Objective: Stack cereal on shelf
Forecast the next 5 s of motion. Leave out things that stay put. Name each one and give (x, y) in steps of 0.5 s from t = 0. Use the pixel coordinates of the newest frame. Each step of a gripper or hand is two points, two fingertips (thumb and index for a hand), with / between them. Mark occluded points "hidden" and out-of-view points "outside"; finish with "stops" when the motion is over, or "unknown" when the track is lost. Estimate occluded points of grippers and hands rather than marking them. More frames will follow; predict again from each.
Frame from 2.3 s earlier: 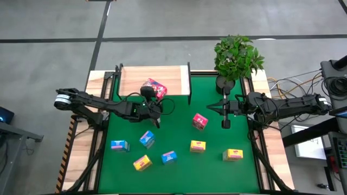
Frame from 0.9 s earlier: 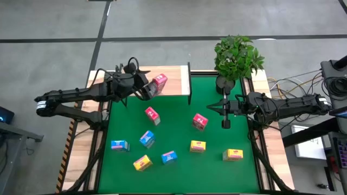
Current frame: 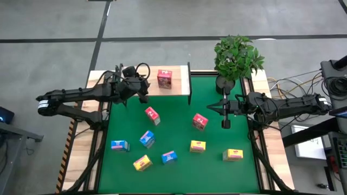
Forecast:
pink cereal box: (165, 79) (165, 79) (165, 79) (165, 79) (165, 79) (165, 79) (165, 79) (165, 79) (167, 77) (172, 72) (175, 67)
robot's left gripper: (146, 75)/(150, 82) (157, 74)/(160, 83) (156, 71)/(159, 81) (160, 78)/(161, 82) (158, 64)/(161, 75) (167, 69)/(166, 80) (166, 68)/(166, 79) (167, 70)/(167, 80) (169, 69)/(169, 76) (174, 63)/(174, 71) (176, 59)/(177, 66)
robot's right gripper: (206, 107)/(206, 107) (206, 107)/(206, 107) (206, 107)/(206, 107) (206, 106)/(206, 106) (206, 107)/(206, 107) (206, 107)/(206, 107) (206, 108)/(206, 108) (206, 108)/(206, 108) (206, 108)/(206, 108) (215, 117)/(215, 117) (215, 117)/(215, 117)

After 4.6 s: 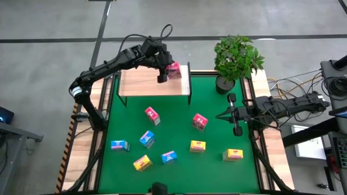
pink cereal box: (173, 70) (176, 66) (173, 66) (173, 65) (172, 65) (172, 64) (172, 63) (172, 63) (172, 63) (172, 63) hidden
human hand: outside (145, 194)/(152, 190) (145, 194)/(153, 184) (145, 194)/(152, 182) (145, 194)/(152, 181) outside outside outside outside outside outside
robot's left gripper: (174, 62)/(175, 70) (176, 58)/(176, 65) (175, 59)/(176, 66) (174, 59)/(175, 66) (174, 58)/(175, 66) (172, 53)/(174, 63) (166, 69)/(167, 75) (160, 92)/(161, 94) (147, 91)/(148, 93) (143, 90)/(144, 92) (143, 91)/(144, 92)
robot's right gripper: (215, 118)/(215, 118) (215, 117)/(215, 117) (215, 117)/(215, 117) (215, 117)/(215, 117) (215, 117)/(215, 117) (215, 117)/(215, 117) (214, 117)/(214, 117) (198, 102)/(198, 102) (181, 79)/(181, 79) (168, 66)/(168, 66) (169, 67)/(169, 67)

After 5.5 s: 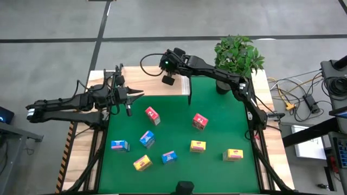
blue cereal box: (169, 158) (169, 158) (169, 158) (169, 158) (169, 158) (169, 158) (169, 158) (169, 158) (167, 160) (165, 144) (155, 99)
robot's right gripper: (168, 66)/(168, 66) (167, 64)/(167, 64) (161, 71)/(161, 71) (168, 121)/(168, 121) (166, 156)/(166, 156) (167, 160)/(166, 158) (170, 163)/(168, 152) (173, 161)/(171, 151) (171, 161)/(170, 155) (168, 148)/(168, 142) (157, 97)/(158, 91)

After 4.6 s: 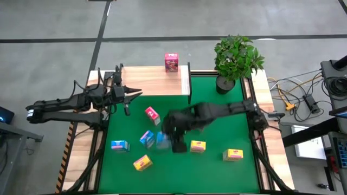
blue cereal box: (164, 140) (153, 89) (156, 82) (160, 80) (162, 81) (161, 81) (157, 80) (153, 79) (152, 78) (152, 75) (153, 74)
robot's left gripper: (142, 89)/(142, 91) (141, 89)/(141, 91) (140, 89)/(141, 90) (140, 88)/(141, 90) (140, 88)/(141, 90) (140, 89)/(141, 90) (141, 89)/(141, 90) (141, 89)/(141, 90) (141, 89)/(142, 91) (144, 91)/(145, 92) (146, 82)/(147, 83)
robot's right gripper: (168, 138)/(167, 133) (157, 89)/(158, 84) (160, 79)/(161, 75) (160, 81)/(161, 74) (159, 76)/(161, 69) (170, 83)/(170, 80) (168, 84)/(168, 84) (159, 81)/(159, 81) (157, 89)/(157, 89) (154, 81)/(155, 81) (155, 79)/(155, 79)

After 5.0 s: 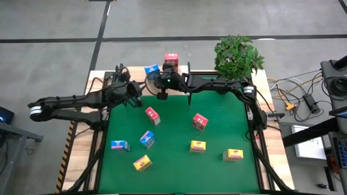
blue cereal box: (153, 74) (153, 74) (153, 74) (153, 74) (153, 74) (153, 73) (152, 68) (152, 64) stops
robot's left gripper: (146, 82)/(147, 83) (148, 85)/(149, 87) (150, 73)/(151, 77) (150, 60)/(154, 70) (153, 64)/(155, 73) (153, 66)/(155, 71) (153, 58)/(154, 64) stops
robot's right gripper: (155, 79)/(155, 79) (160, 85)/(160, 84) (169, 96)/(169, 96) (182, 100)/(182, 100) (185, 102)/(185, 102) stops

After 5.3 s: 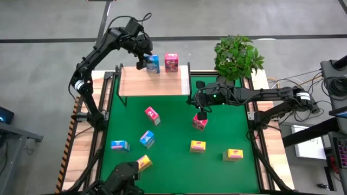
robot's left gripper: (152, 56)/(152, 62) (151, 67)/(151, 73) (154, 79)/(154, 86) (153, 105)/(151, 113) (153, 109)/(151, 116) (155, 108)/(151, 116) (154, 110)/(150, 117) (155, 109)/(152, 116) (155, 108)/(151, 117) (153, 110)/(149, 119) (153, 112)/(151, 117)

